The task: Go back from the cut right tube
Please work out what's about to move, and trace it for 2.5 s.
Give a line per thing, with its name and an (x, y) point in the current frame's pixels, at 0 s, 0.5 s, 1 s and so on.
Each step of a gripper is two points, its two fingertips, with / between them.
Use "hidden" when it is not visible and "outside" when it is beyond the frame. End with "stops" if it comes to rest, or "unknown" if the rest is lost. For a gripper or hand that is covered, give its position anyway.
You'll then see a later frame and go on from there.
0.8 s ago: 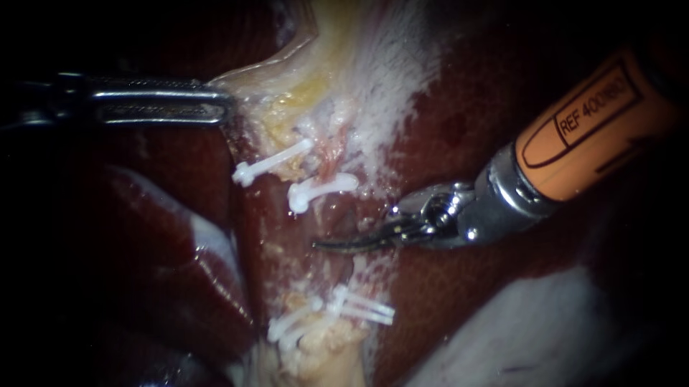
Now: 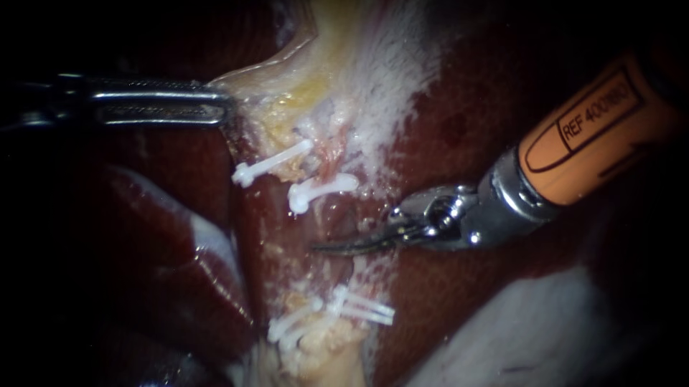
gallbladder with clipped tube ends: (305, 97) (305, 97) (305, 98) (305, 100) (308, 103) (318, 109)
left gripper: (233, 99)/(230, 116) (233, 100)/(230, 117) (232, 102)/(230, 119) (232, 105)/(230, 122) (241, 112)/(238, 129) (276, 139)/(273, 153)
right gripper: (310, 249)/(313, 252) (318, 242)/(319, 259) (355, 211)/(364, 249) (395, 175)/(413, 233) (415, 151)/(435, 216) (417, 157)/(437, 221)

